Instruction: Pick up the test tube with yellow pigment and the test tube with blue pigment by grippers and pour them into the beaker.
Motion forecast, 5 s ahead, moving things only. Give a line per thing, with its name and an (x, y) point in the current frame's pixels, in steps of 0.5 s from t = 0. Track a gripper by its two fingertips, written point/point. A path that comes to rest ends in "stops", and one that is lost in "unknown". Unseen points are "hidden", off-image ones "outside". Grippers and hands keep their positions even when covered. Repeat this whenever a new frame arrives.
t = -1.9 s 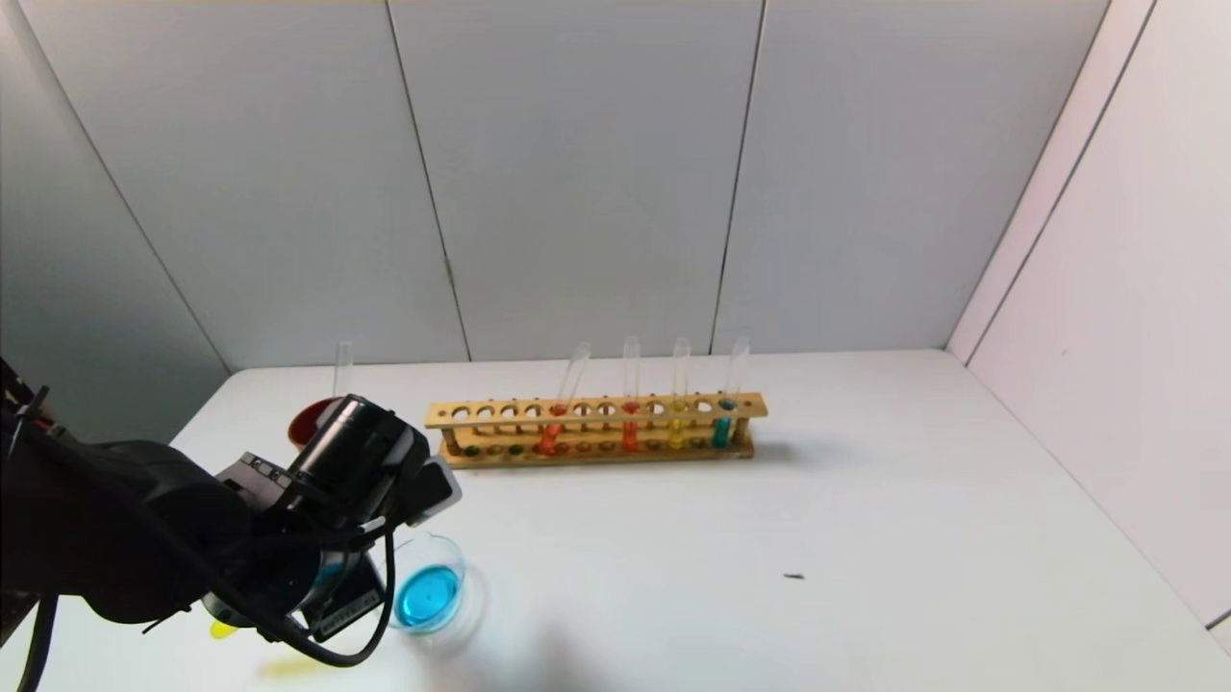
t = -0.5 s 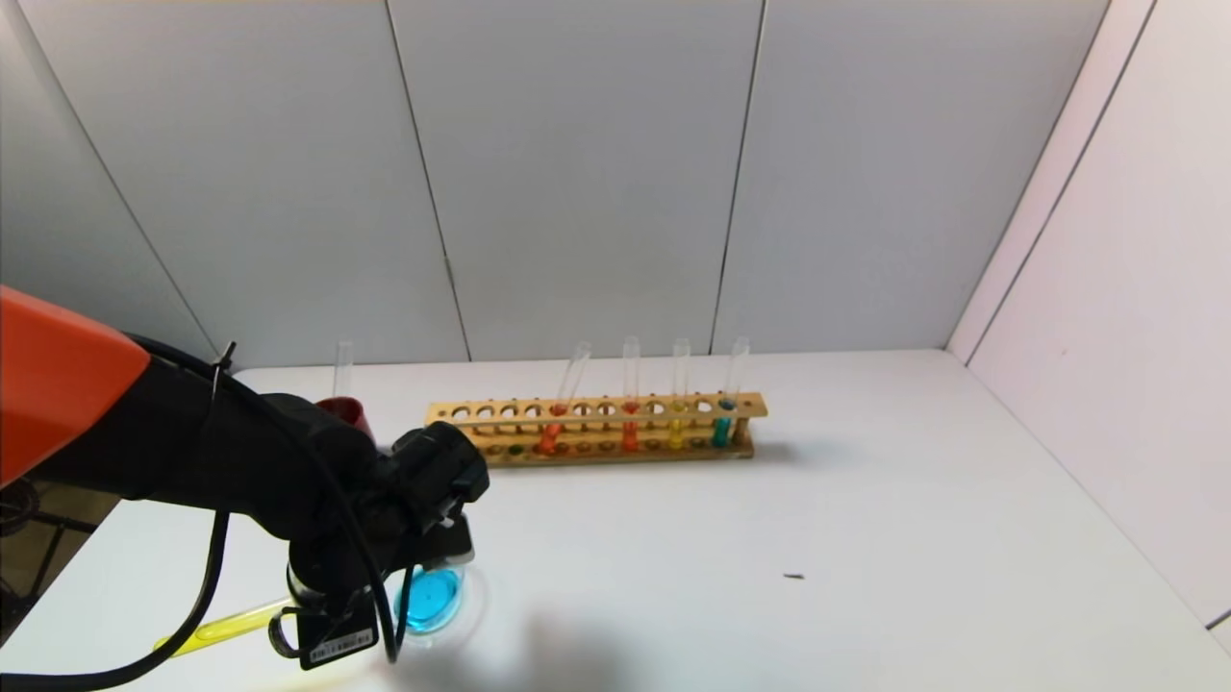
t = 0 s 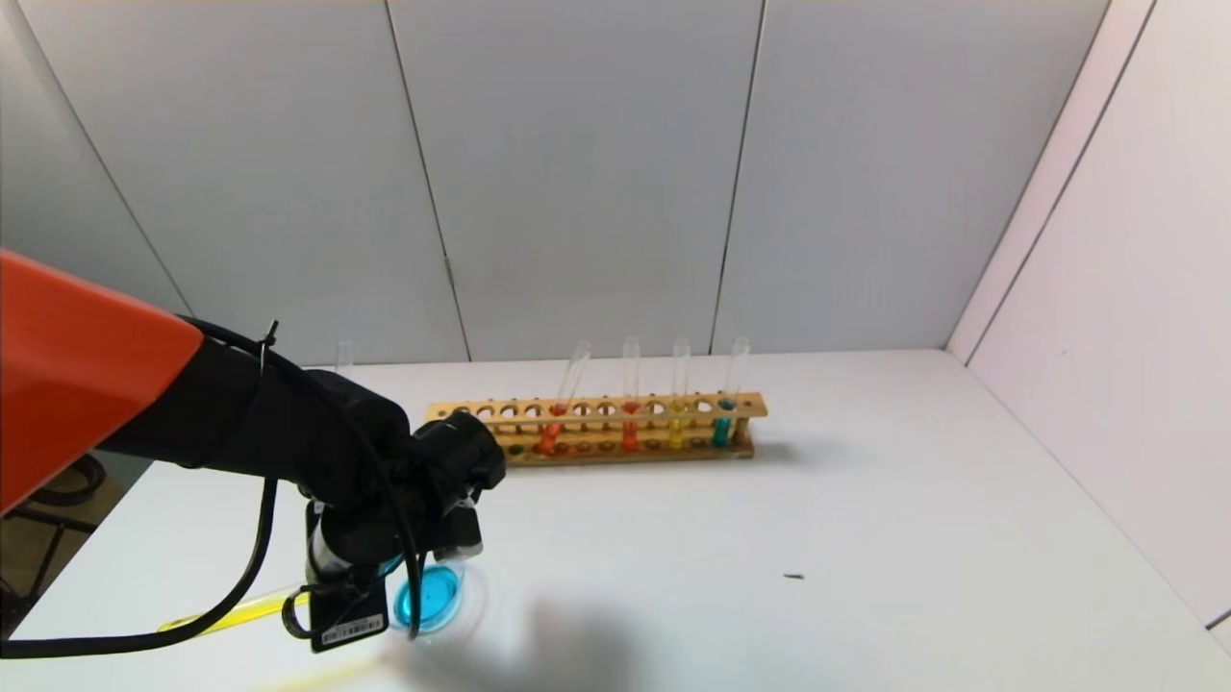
test tube with yellow pigment: (277, 602) (271, 599) (267, 588) (267, 577) (284, 571) (291, 568) (294, 568) (294, 598) (298, 609) (271, 552) (271, 438)
robot's left gripper: (337, 578)/(339, 596) (325, 579)/(325, 597) (327, 574)/(326, 591) (315, 571)/(314, 589) (332, 567)/(330, 585) (339, 569)/(336, 586) (340, 570)/(338, 588) (351, 582)/(350, 600) (362, 575)/(367, 592) (334, 499)/(347, 511) (307, 393)/(323, 400)

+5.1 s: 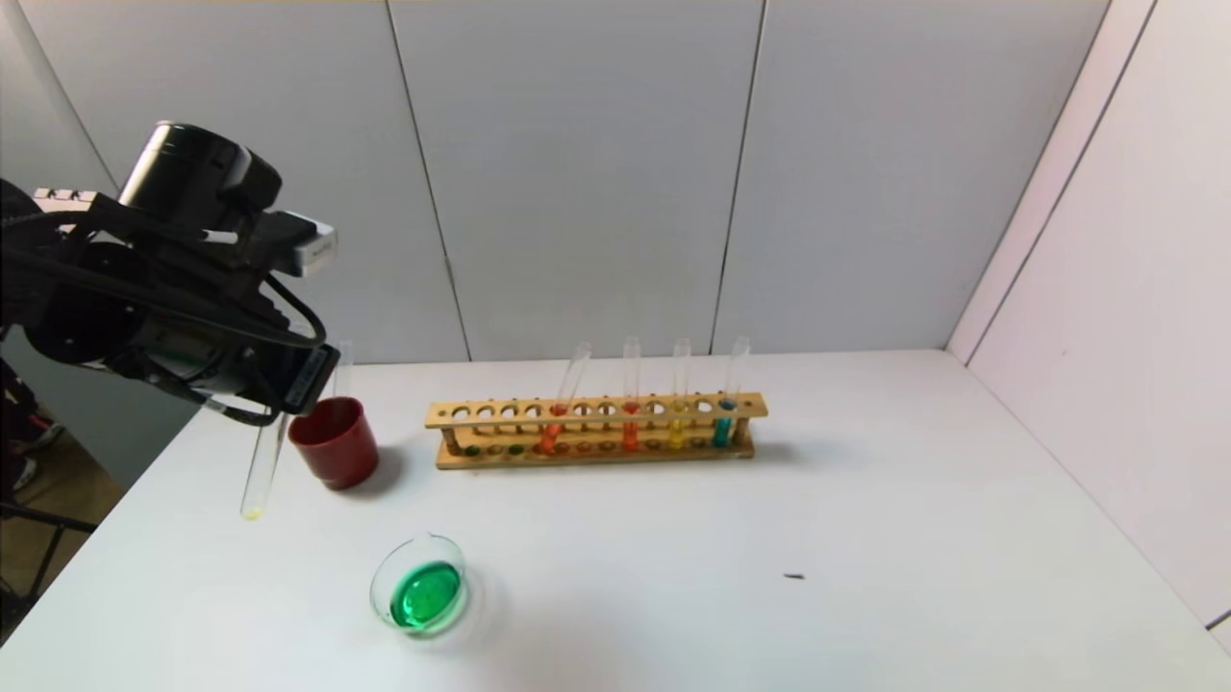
test tube with yellow pigment: (271, 423) (282, 356) (304, 356) (321, 369) (336, 389) (340, 403) (347, 410) stops
robot's left gripper: (300, 377)/(316, 383) (293, 318)/(309, 321) (312, 322)/(326, 325) (327, 334)/(341, 337) (319, 345)/(350, 350) (280, 342)/(367, 356) (148, 291)/(273, 308) outside/(23, 358) outside outside outside

